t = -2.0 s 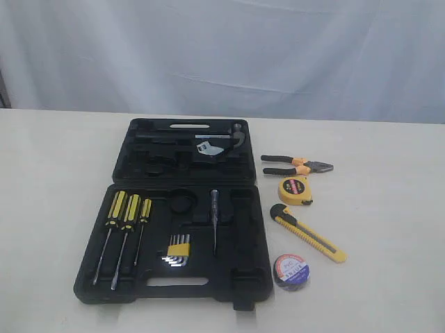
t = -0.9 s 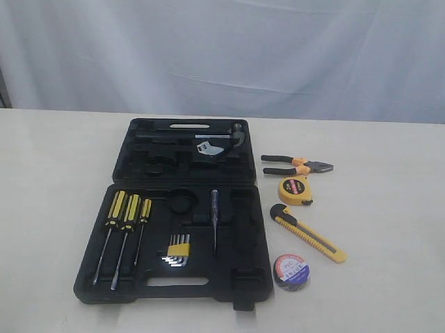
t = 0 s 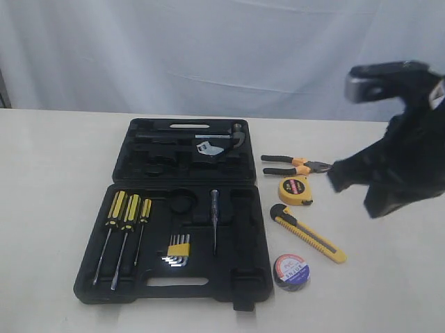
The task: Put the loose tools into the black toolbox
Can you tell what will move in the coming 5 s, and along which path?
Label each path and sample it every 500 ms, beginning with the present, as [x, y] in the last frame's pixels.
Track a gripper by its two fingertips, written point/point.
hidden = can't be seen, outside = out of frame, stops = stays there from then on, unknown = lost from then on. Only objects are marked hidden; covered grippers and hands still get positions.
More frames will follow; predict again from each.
electrical tape roll: [291, 271] [291, 271] [291, 271] [291, 271] [291, 271] [292, 271] [293, 272] [296, 274] [298, 250] [260, 182] [191, 170]
robot's right gripper: outside [395, 168]/[395, 168] [354, 158]/[400, 160] [343, 169]/[389, 173] [332, 189]/[375, 194] [331, 205]/[373, 207] [328, 201]/[368, 203] [329, 201]/[367, 202] [337, 207]/[372, 206] [323, 108]/[359, 104] [246, 110]/[274, 106]

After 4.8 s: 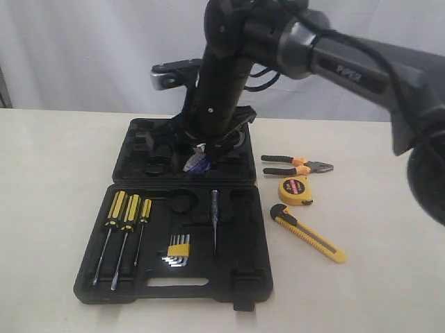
electrical tape roll: [195, 161] [182, 188] [179, 198] stops
robot's right gripper: [263, 89]/[294, 85] [236, 121]/[263, 117] [235, 125]/[261, 120] [239, 128]/[265, 123] [240, 129]/[266, 124] [236, 128]/[268, 122] [249, 113]/[253, 113] [250, 126]/[251, 126] [250, 120]/[250, 120] [262, 107]/[262, 107] [367, 56]/[367, 56]

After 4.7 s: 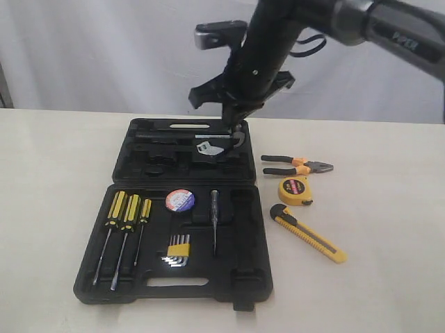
yellow utility knife: [307, 233] [307, 233] [307, 233] [307, 233] [307, 233] [308, 234] [309, 241] [297, 233] [254, 209] [241, 202] [239, 213]
robot's right gripper: [301, 68]/[301, 68] [394, 85]/[395, 85] [394, 157]/[394, 157] [371, 148]/[405, 147] [359, 165]/[393, 163] [346, 175]/[378, 172] [358, 180]/[374, 179] [365, 164]/[383, 166] [317, 135]/[337, 140] [298, 122]/[316, 125] [296, 132]/[313, 136]

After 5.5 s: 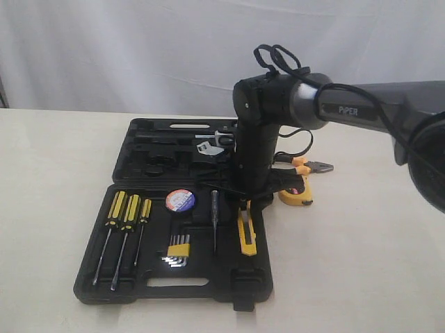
robot's right gripper: [300, 147]/[317, 150] [294, 151]/[311, 154] [283, 150]/[314, 156] [299, 134]/[320, 137] [304, 148]/[304, 148] [299, 163]/[299, 163] [299, 162]/[299, 162] [299, 164]/[299, 164] [304, 122]/[305, 122] [360, 95]/[360, 95] [380, 86]/[380, 86]

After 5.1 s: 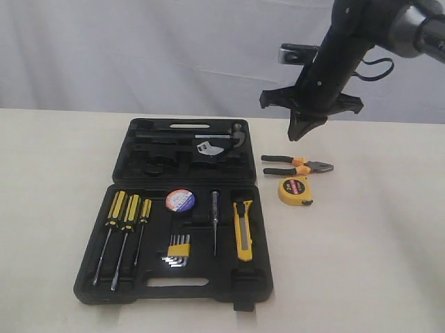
yellow tape measure: [295, 191] [295, 191] [295, 191] [295, 191] [295, 191] [295, 191] [298, 190] [295, 157] [254, 135] [229, 149] [231, 160]
robot's right gripper: [373, 83]/[373, 83] [357, 105]/[374, 108] [346, 107]/[385, 113] [346, 129]/[390, 134] [344, 133]/[389, 137] [343, 134]/[387, 137] [350, 144]/[383, 146] [352, 119]/[386, 122] [315, 70]/[349, 76] [288, 88]/[318, 94] [291, 105]/[321, 108]

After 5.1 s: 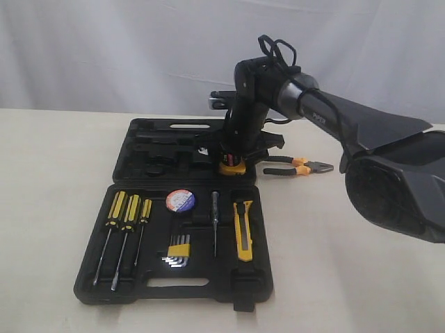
robot's right gripper: [290, 108]/[321, 111] [291, 110]/[322, 114] [291, 112]/[322, 116] [293, 98]/[325, 102] [311, 83]/[311, 83] [304, 101]/[304, 101] [308, 99]/[308, 99] [311, 102]/[311, 102] [307, 102]/[307, 102] [312, 96]/[313, 96] [310, 104]/[311, 104]

